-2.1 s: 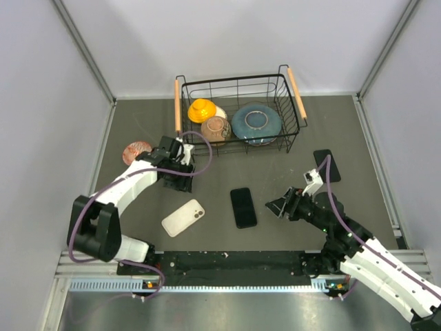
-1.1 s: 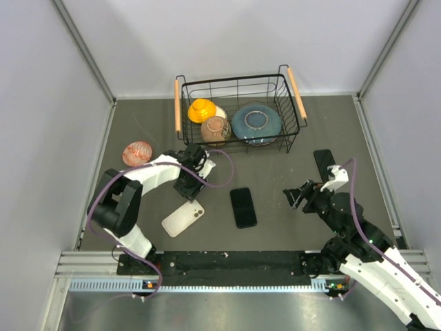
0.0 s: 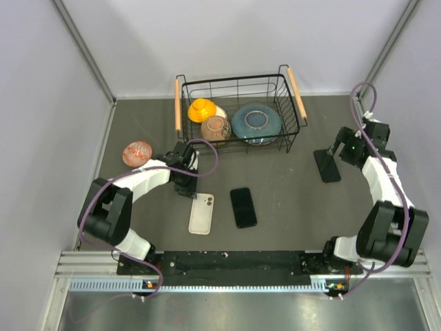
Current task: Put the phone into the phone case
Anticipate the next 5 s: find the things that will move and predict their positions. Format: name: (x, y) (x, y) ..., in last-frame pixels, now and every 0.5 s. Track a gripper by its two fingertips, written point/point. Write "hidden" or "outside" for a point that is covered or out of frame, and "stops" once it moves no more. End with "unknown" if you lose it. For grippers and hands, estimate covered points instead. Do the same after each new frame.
black phone: (327, 165) (327, 165) (327, 165) (327, 165) (327, 165) (325, 167) (315, 182) (307, 187) (280, 194) (252, 203) (237, 204)
robot's left gripper: (193, 197)/(195, 197) (181, 187)/(203, 186) (163, 171)/(186, 167) (158, 173)/(181, 168) (158, 175)/(181, 170) (159, 175)/(181, 170) (168, 178)/(188, 175) (182, 185)/(198, 185) (192, 187)/(205, 187) (207, 193)/(217, 192) (217, 198)/(223, 196)
robot's right gripper: (329, 152)/(347, 160) (322, 158)/(340, 161) (319, 161)/(337, 161) (318, 164)/(336, 163) (317, 166)/(335, 165) (317, 166)/(332, 166) (306, 182)/(321, 182) (300, 186)/(315, 185) (276, 194)/(289, 186) (246, 212)/(250, 196) (233, 212)/(233, 195)

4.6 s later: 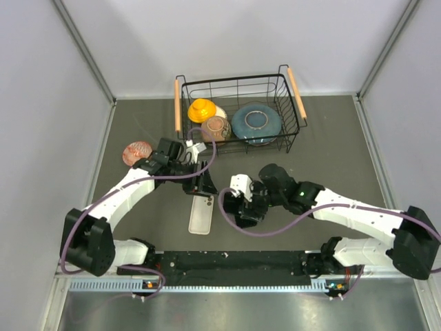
black phone: (245, 205) (237, 204) (238, 201) (238, 188) (226, 167) (220, 169) (218, 167) (218, 166) (225, 170) (217, 189) (210, 209)
robot's left gripper: (210, 195)/(219, 194) (219, 199)/(222, 198) (223, 197)/(223, 197) (222, 188)/(222, 188) (210, 171)/(210, 171) (206, 175)/(206, 175) (203, 174)/(203, 174) (204, 175)/(204, 175) (196, 182)/(204, 177) (190, 192)/(190, 192) (183, 203)/(183, 203)
robot's right gripper: (242, 214)/(244, 197) (233, 212)/(233, 195) (233, 212)/(235, 192) (232, 200)/(244, 180) (232, 175)/(242, 172) (225, 167)/(230, 168) (230, 168)/(236, 171) (226, 167)/(227, 168) (237, 165)/(237, 165) (225, 182)/(225, 182) (215, 202)/(215, 202)

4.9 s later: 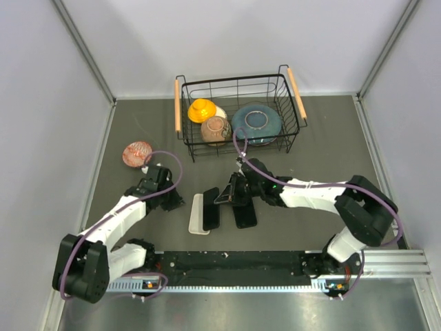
black phone: (211, 209) (206, 210) (202, 212) (203, 212) (203, 212) (204, 212) (205, 212) (205, 212) (206, 212) stops
robot's left gripper: (183, 203)/(183, 203) (185, 208)/(185, 208) (191, 208)/(191, 208) (192, 209)/(192, 209) (191, 210)/(191, 210) (190, 215)/(191, 214) (190, 215)/(197, 210) (194, 214)/(199, 210) (196, 214)/(200, 211) (198, 214)/(200, 212) (200, 214)/(201, 212)
robot's right gripper: (216, 202)/(216, 202) (209, 206)/(209, 206) (207, 205)/(207, 205) (208, 205)/(208, 205) (209, 206)/(209, 206) (205, 204)/(214, 205) (206, 205)/(218, 207) (204, 209)/(216, 210) (204, 210)/(216, 211) (210, 207)/(217, 208) (211, 205)/(215, 207)

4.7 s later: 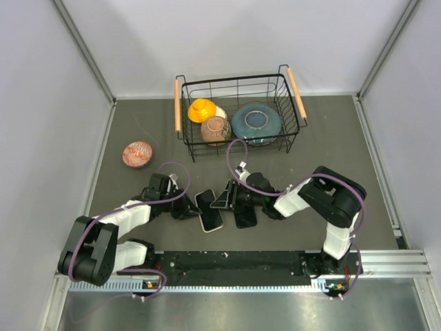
cream phone case: (209, 211) (208, 210) (208, 210) (208, 211) (208, 212) (209, 214) (209, 215) (209, 216) (210, 217) (213, 210) (214, 200)
black phone: (209, 210) (208, 210) (208, 210) (208, 210) (208, 211) (209, 213) (209, 214) (209, 216) (210, 217) (213, 210) (214, 199)
robot's left gripper: (200, 214)/(201, 212) (200, 214)/(202, 212) (200, 215)/(204, 212) (200, 216)/(205, 211) (201, 217)/(207, 211) (199, 219)/(208, 212) (199, 219)/(206, 214) (199, 220)/(206, 214) (200, 219)/(207, 214) (196, 214)/(207, 207) (204, 196)/(211, 193)
robot's right gripper: (211, 206)/(216, 207) (212, 206)/(214, 206) (212, 206)/(213, 206) (209, 205)/(212, 206) (209, 207)/(212, 208) (211, 209)/(212, 209) (210, 210)/(212, 211) (212, 213)/(212, 213) (211, 214)/(213, 214) (214, 211)/(214, 211) (219, 197)/(219, 197)

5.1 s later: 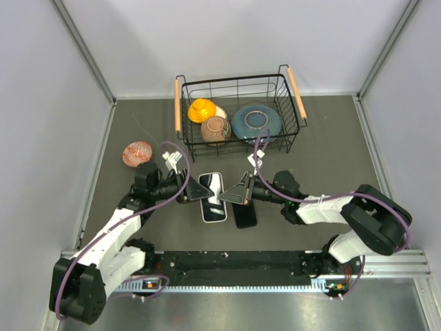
cream phone case: (213, 198) (213, 198) (214, 199) (214, 199) (213, 204) (214, 210) (216, 210) (219, 208) (222, 204) (238, 195) (257, 199)
black phone: (213, 197) (213, 197) (214, 198) (214, 198) (213, 204) (214, 209) (216, 210) (219, 208) (222, 204) (238, 195) (257, 198)
robot's left gripper: (207, 195)/(212, 193) (212, 195)/(212, 195) (212, 196)/(213, 195) (212, 196)/(213, 196) (212, 200)/(213, 200) (213, 207)/(213, 207) (216, 208)/(216, 208) (220, 206)/(220, 206) (222, 202)/(222, 202) (219, 200)/(225, 199) (204, 193)/(219, 194)
robot's right gripper: (219, 196)/(219, 196) (217, 196)/(218, 196) (220, 209)/(221, 209) (221, 209)/(221, 209) (223, 204)/(225, 205) (226, 198)/(229, 197) (226, 190)/(226, 190) (228, 189)/(230, 189) (229, 195)/(229, 195) (236, 193)/(236, 193) (267, 182)/(267, 182)

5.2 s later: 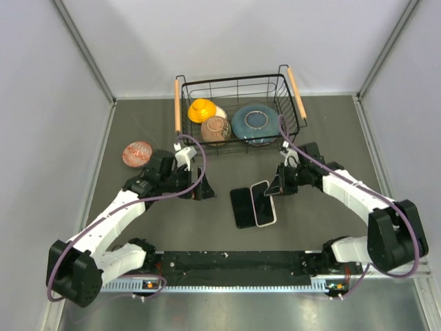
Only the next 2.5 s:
robot's left gripper: (199, 193)/(215, 195) (194, 190)/(212, 192) (193, 191)/(211, 193) (194, 187)/(211, 191) (195, 178)/(210, 183) (190, 177)/(204, 184)
robot's right gripper: (267, 194)/(267, 194) (269, 197)/(270, 197) (274, 194)/(278, 195) (276, 185)/(277, 185) (277, 186)/(292, 182) (278, 183)/(293, 183)

